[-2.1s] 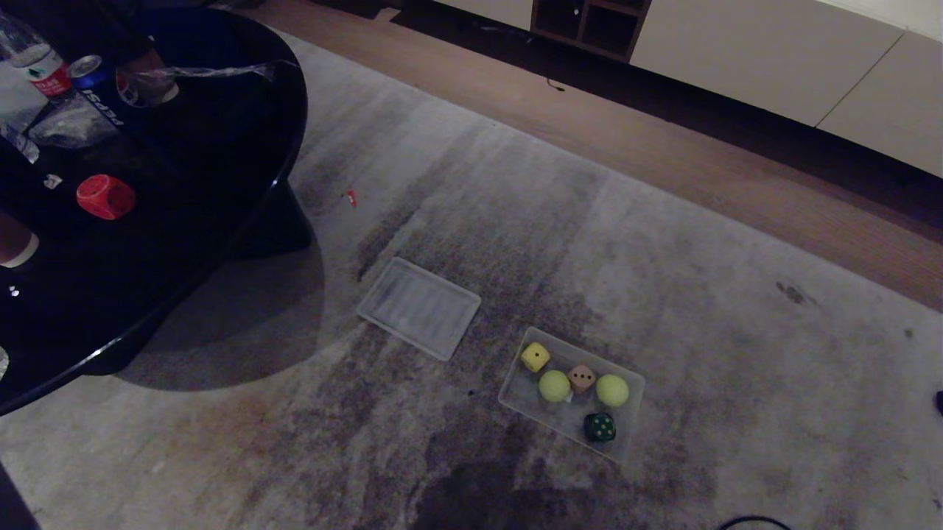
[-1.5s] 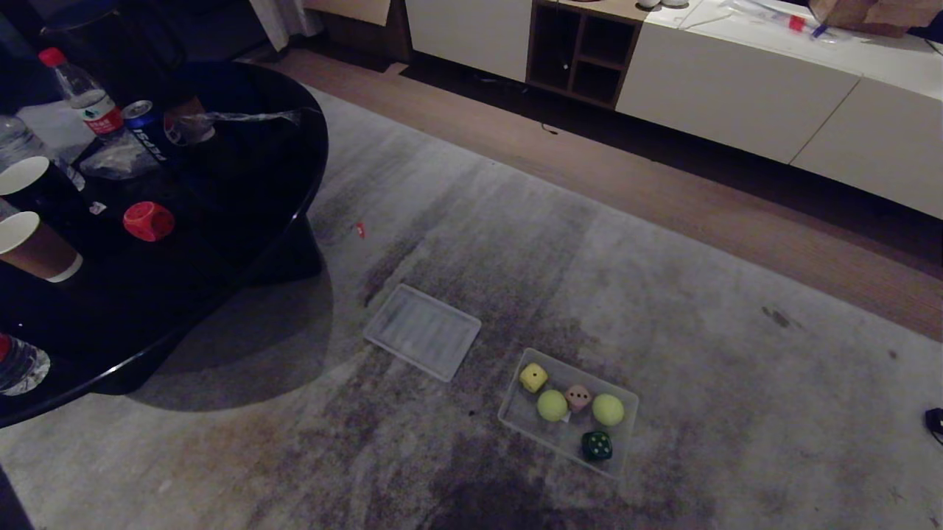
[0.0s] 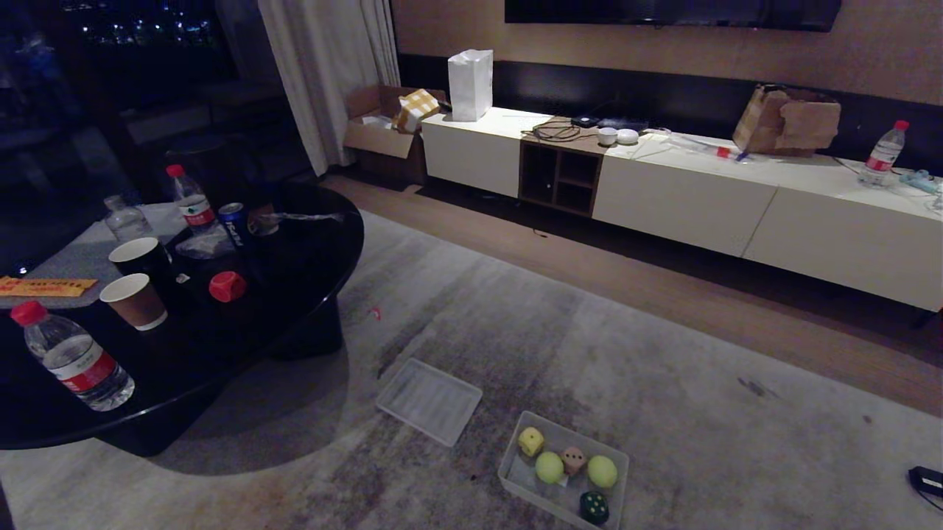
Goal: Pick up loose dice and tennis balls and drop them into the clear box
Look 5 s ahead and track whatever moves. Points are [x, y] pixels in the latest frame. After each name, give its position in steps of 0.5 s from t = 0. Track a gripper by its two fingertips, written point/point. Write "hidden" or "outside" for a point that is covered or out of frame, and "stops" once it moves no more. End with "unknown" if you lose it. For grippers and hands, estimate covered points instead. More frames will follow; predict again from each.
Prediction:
red die: [227, 287] [239, 302] [241, 306] [314, 285] [420, 264] [519, 258] [569, 259] [574, 276] [586, 301] [599, 328] [615, 364]

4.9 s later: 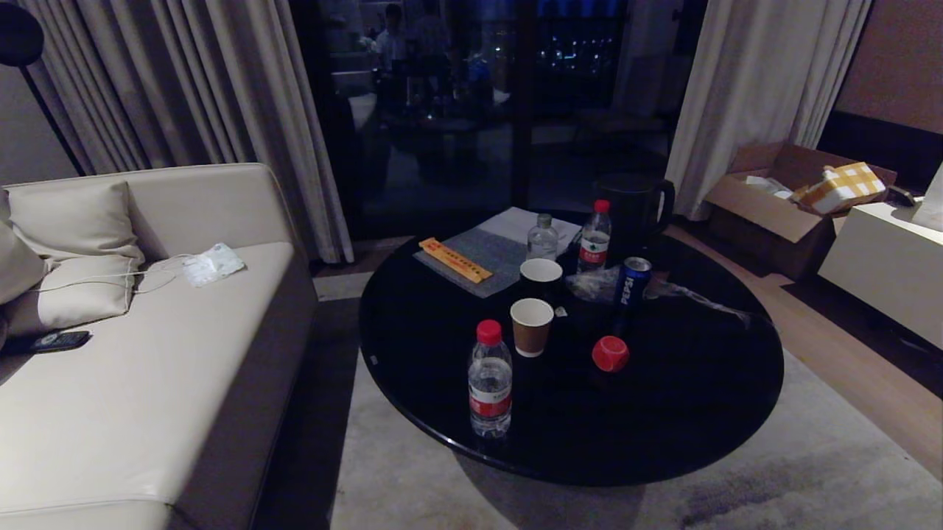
red die: [610, 353] [628, 392] [629, 396] [641, 389] [652, 381] [663, 375] [668, 375] stops
robot's right gripper: outside outside outside outside outside outside outside outside [797, 443]/[803, 442] [704, 355]/[744, 351] [673, 350]/[728, 337]

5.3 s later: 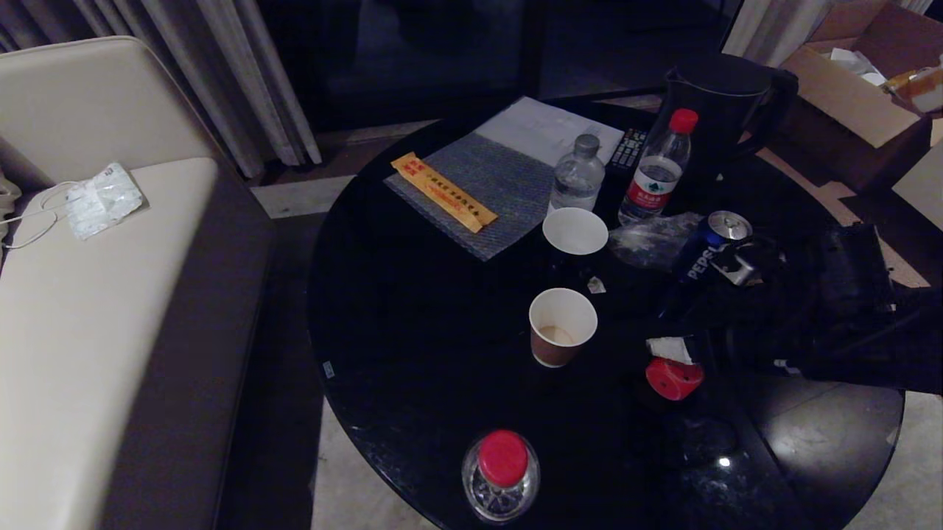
red die: [673, 374] [673, 374] [673, 374] [678, 374] [678, 374] [722, 395] [773, 418] [813, 437] hidden hidden hidden
robot's right gripper: [653, 345]/[708, 331] [647, 361]/[707, 342] [648, 376]/[708, 355] [650, 389]/[710, 367] [646, 387]/[705, 363] [663, 382]/[694, 369] [690, 389]/[723, 376] [810, 456]/[852, 443] outside outside outside

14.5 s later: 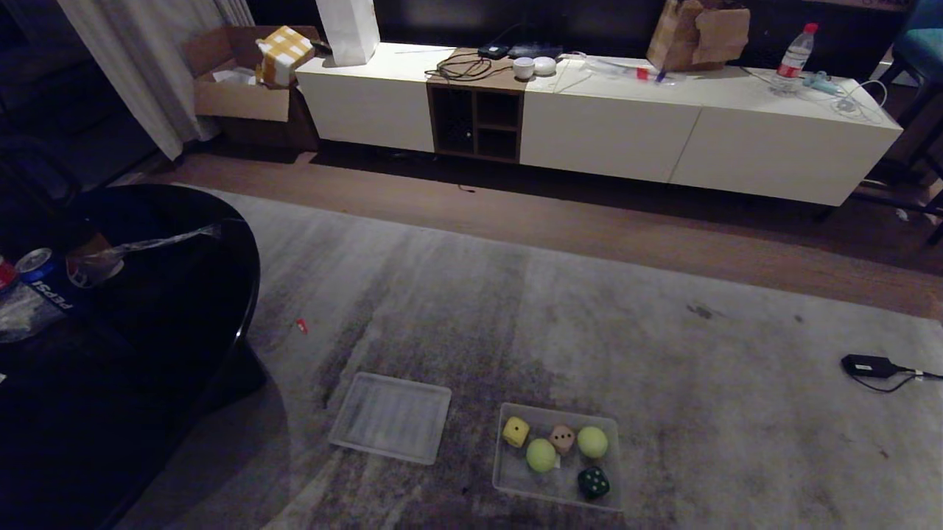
red die: hidden hidden hidden hidden hidden hidden hidden hidden [756, 345] [663, 348] [629, 375]
robot's right gripper: outside outside outside outside outside outside outside [880, 408]/[915, 422] [718, 319]/[742, 342] [639, 339]/[664, 357] [608, 368]/[633, 384]

